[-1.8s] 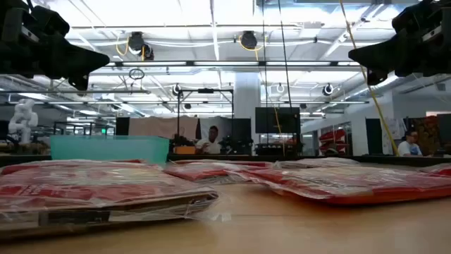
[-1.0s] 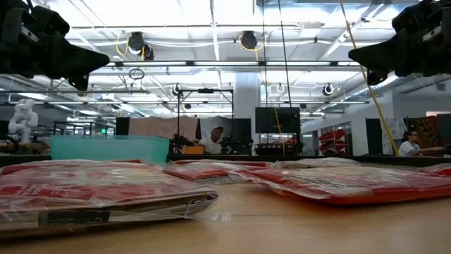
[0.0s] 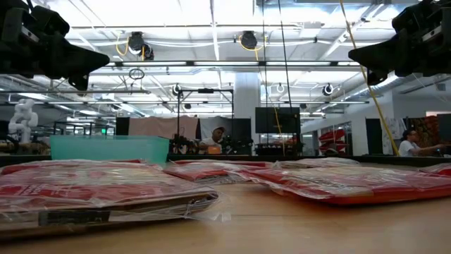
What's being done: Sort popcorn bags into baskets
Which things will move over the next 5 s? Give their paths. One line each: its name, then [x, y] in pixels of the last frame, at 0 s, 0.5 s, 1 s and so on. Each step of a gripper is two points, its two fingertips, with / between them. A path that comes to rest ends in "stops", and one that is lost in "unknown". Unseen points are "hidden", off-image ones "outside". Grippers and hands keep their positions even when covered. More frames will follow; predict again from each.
robot's left gripper: [108, 60]/[107, 59] [108, 60]/[107, 59] [108, 60]/[107, 59] [108, 60]/[107, 59] [108, 60]/[107, 59] [108, 60]/[107, 59] [108, 60]/[107, 59] [109, 78]/[108, 77] [110, 83]/[109, 82] [111, 74]/[110, 73] [111, 49]/[110, 48]
robot's right gripper: [350, 60]/[350, 60] [350, 60]/[350, 60] [350, 60]/[350, 60] [350, 60]/[350, 60] [350, 60]/[350, 60] [350, 56]/[350, 56] [346, 49]/[346, 49] [338, 23]/[338, 23] outside outside [275, 12]/[275, 12]

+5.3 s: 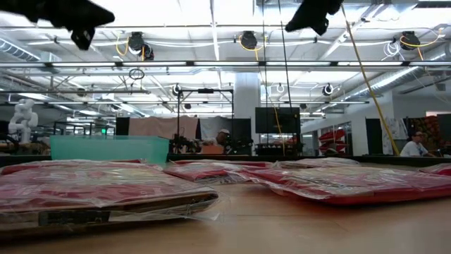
red popcorn bag: [314, 168] [314, 168] [314, 168] [314, 168] [314, 168] [314, 168] [308, 167] [302, 167] stops
robot's left gripper: [116, 19]/[115, 17] [149, 8]/[149, 6] [166, 36]/[167, 34] [175, 42]/[176, 40] [179, 44]/[179, 42] [179, 43]/[180, 41] [180, 46]/[180, 45] [214, 63]/[215, 62] [264, 64]/[265, 62] [296, 130]/[298, 129] [281, 157]/[282, 156]
robot's right gripper: [288, 33]/[288, 33] [307, 76]/[307, 76] [357, 135]/[361, 138] [351, 147]/[368, 156] [346, 159]/[363, 168] [351, 163]/[364, 171] [355, 165]/[355, 166] [316, 133]/[317, 134] [311, 149]/[320, 157] [318, 156]/[329, 169] [319, 148]/[323, 157]

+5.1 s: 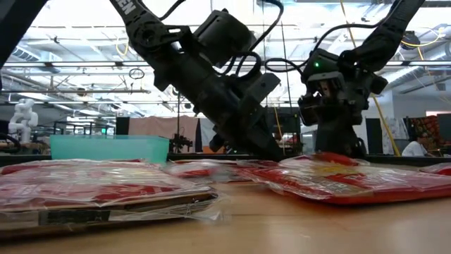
red popcorn bag: [304, 165] [295, 163] [285, 157] [278, 146] [256, 105] [200, 60] [149, 69] [121, 95] [109, 112] [111, 119] [110, 121]
robot's left gripper: [279, 157]/[281, 156] [271, 137]/[275, 131] [255, 158]/[272, 135] [273, 154]/[277, 147] [260, 84]/[260, 82] [196, 51]/[196, 49] [146, 62]/[147, 61] [121, 92]/[122, 91] [115, 104]/[116, 104] [117, 111]/[119, 111] [134, 110]/[135, 109]
robot's right gripper: [318, 150]/[321, 155] [319, 151]/[319, 151] [304, 143]/[304, 143] [295, 133]/[295, 133] [287, 80]/[288, 84] [289, 59]/[291, 65] [288, 64]/[290, 70] [288, 66]/[290, 71] [285, 53]/[287, 59] [284, 52]/[287, 58] [286, 64]/[289, 69]

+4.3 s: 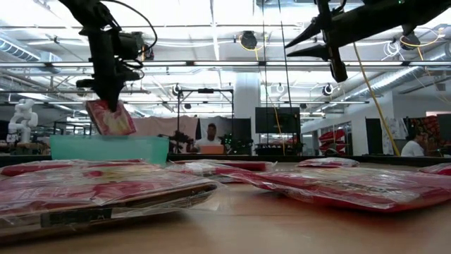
robot's left gripper: [114, 111]/[116, 111] [129, 108]/[131, 108] [126, 115]/[127, 114] [107, 117]/[109, 117] [105, 122]/[107, 122] [101, 125]/[108, 126] [113, 126]/[120, 125] [146, 140]/[147, 140] [139, 151]/[140, 152] [117, 150]/[118, 150] [143, 128]/[144, 128]
robot's right gripper: [284, 49]/[286, 55] [286, 60]/[288, 65] [286, 65]/[288, 70] [288, 70]/[291, 75] stops

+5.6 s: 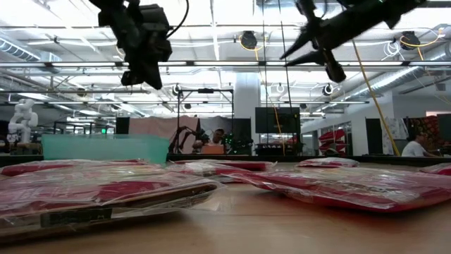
red popcorn bag: [223, 166] [223, 166] [223, 166] [223, 165] [224, 164] [227, 164] [229, 164] [234, 164] [243, 164] [251, 164] [259, 149]
robot's left gripper: [159, 89]/[160, 87] [162, 86]/[163, 85] [128, 92]/[129, 90] [145, 78]/[146, 77] [152, 83]/[153, 82] [157, 87]/[159, 86] [175, 98]/[189, 89] [191, 131]/[208, 119] [176, 161]/[198, 152] [191, 171]/[204, 166] [217, 142]/[217, 142]
robot's right gripper: [279, 61]/[282, 66] [247, 72]/[251, 77] [243, 119]/[247, 127] [247, 154]/[248, 158] [260, 178]/[261, 179] [255, 147]/[255, 147] [261, 126]/[261, 126] [271, 129]/[271, 129] [288, 139]/[288, 139] [293, 136]/[293, 136] [292, 98]/[292, 98]

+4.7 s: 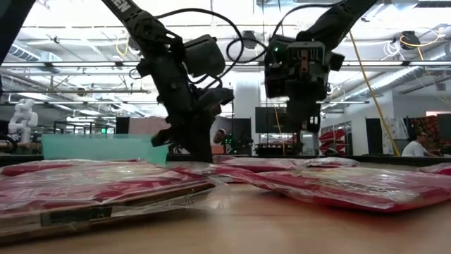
red popcorn bag: [255, 165] [262, 138] [213, 90] [199, 36] [189, 18] [183, 15] [181, 19] [180, 23] [179, 33] [179, 42] [163, 61]
robot's left gripper: [209, 164]/[210, 163] [223, 106]/[223, 106] [209, 39]/[209, 39] outside outside outside [164, 34]/[167, 21] [162, 41]/[169, 11] [166, 47]/[173, 23] [181, 45]/[182, 43] [160, 56]/[161, 54]
robot's right gripper: [292, 122]/[292, 122] [277, 73]/[278, 78] [244, 44]/[244, 60] [218, 19]/[213, 43] [197, 9]/[191, 32] [196, 15]/[196, 16] [198, 28]/[197, 28] [202, 29]/[202, 30] [204, 35]/[204, 36] [203, 44]/[203, 45] [206, 56]/[207, 65]

